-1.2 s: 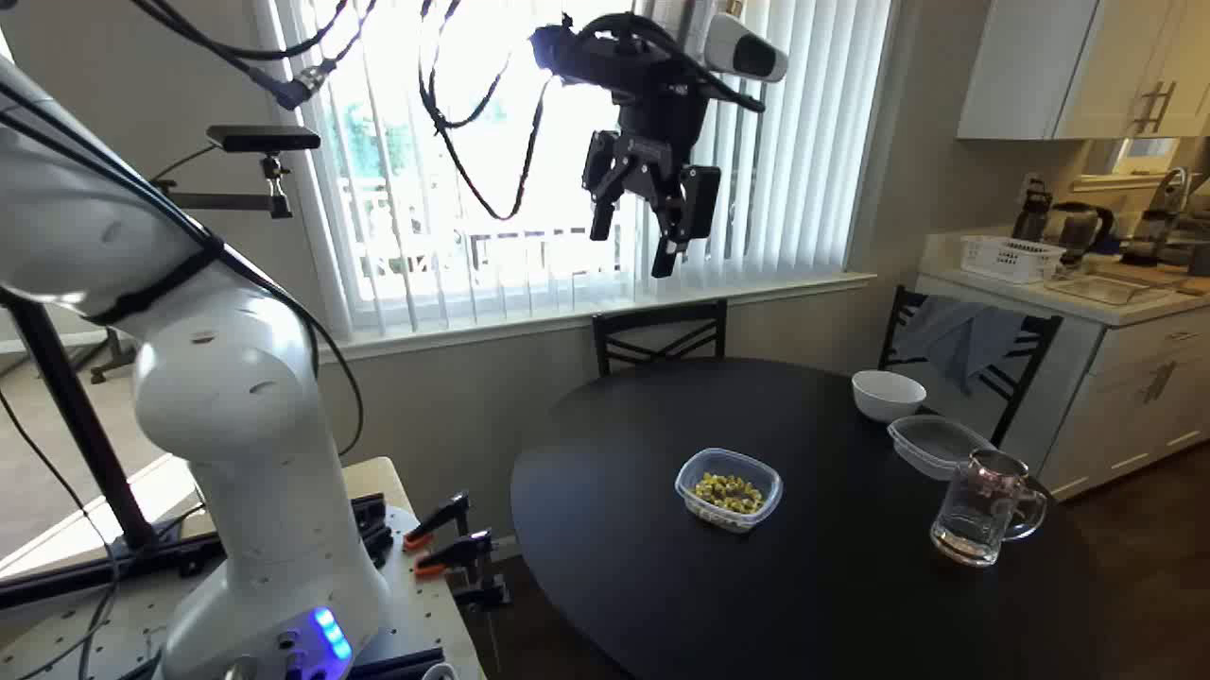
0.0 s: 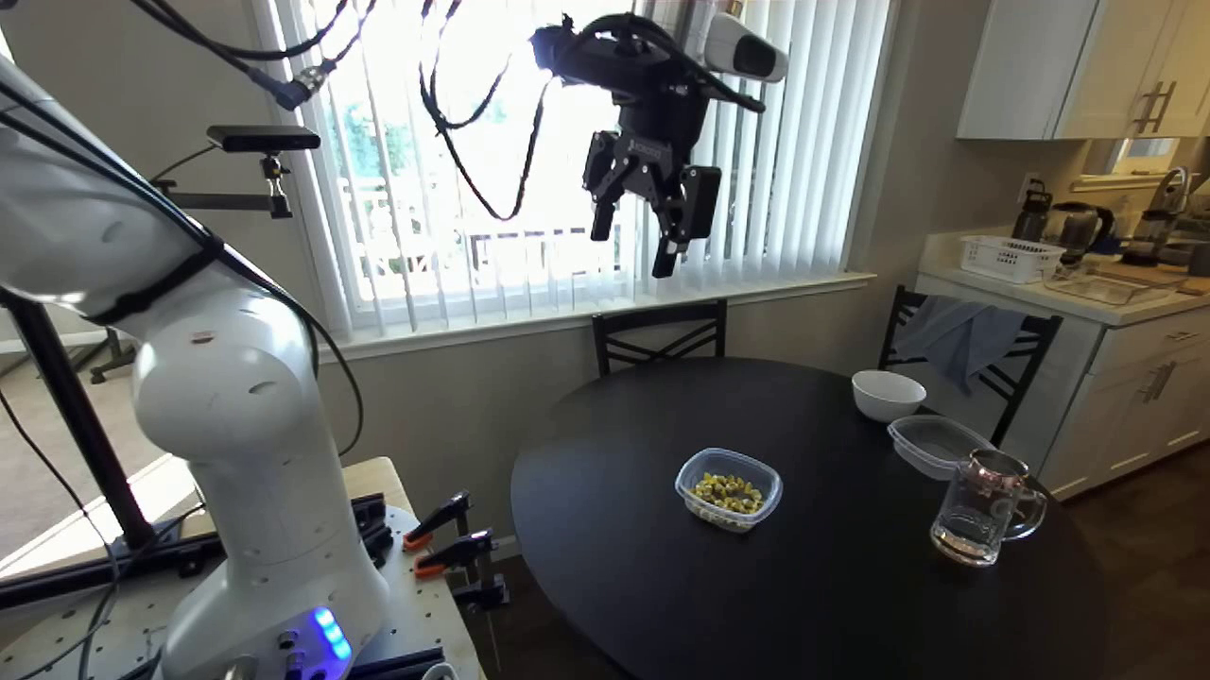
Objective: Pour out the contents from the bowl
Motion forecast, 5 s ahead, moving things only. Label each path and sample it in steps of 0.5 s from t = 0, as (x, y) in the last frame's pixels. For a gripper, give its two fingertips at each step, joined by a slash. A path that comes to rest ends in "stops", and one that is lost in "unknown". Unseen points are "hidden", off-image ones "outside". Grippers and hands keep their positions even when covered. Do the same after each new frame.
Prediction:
gripper: (659, 276)/(602, 244) (663, 332)/(620, 301) (670, 376)/(643, 347) (715, 419)/(694, 388) (729, 449)/(711, 422) (724, 474)/(703, 451) (727, 486)/(702, 466) (727, 483)/(700, 464) (717, 444)/(682, 438) (732, 478)/(694, 475) (725, 478)/(705, 477)

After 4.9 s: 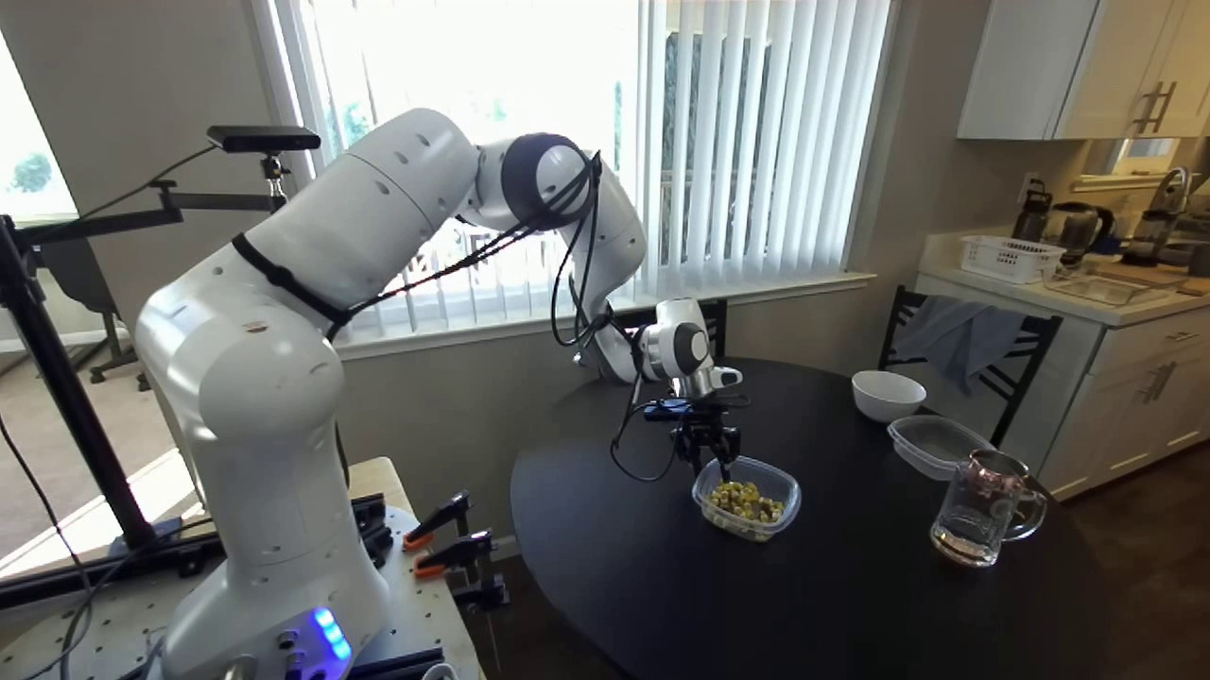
clear plastic bowl: (747, 499) (749, 488) (728, 465) (680, 447) (639, 441) (591, 435) (608, 433) (625, 431) (629, 426) stops
pile of yellow wrapped candies: (745, 504) (747, 493) (724, 470) (676, 451) (637, 446) (586, 442) (600, 444) (621, 444) (649, 451) (660, 461) (668, 472)
gripper: (727, 480)/(702, 479) (718, 476)/(712, 476) (695, 455)/(692, 455) (645, 435)/(641, 434) (609, 422)/(605, 421) (565, 406)/(562, 404) (593, 396)/(590, 393) (611, 397)/(609, 395) (616, 394)/(614, 392) (629, 383)/(628, 380) (630, 379)/(629, 377)

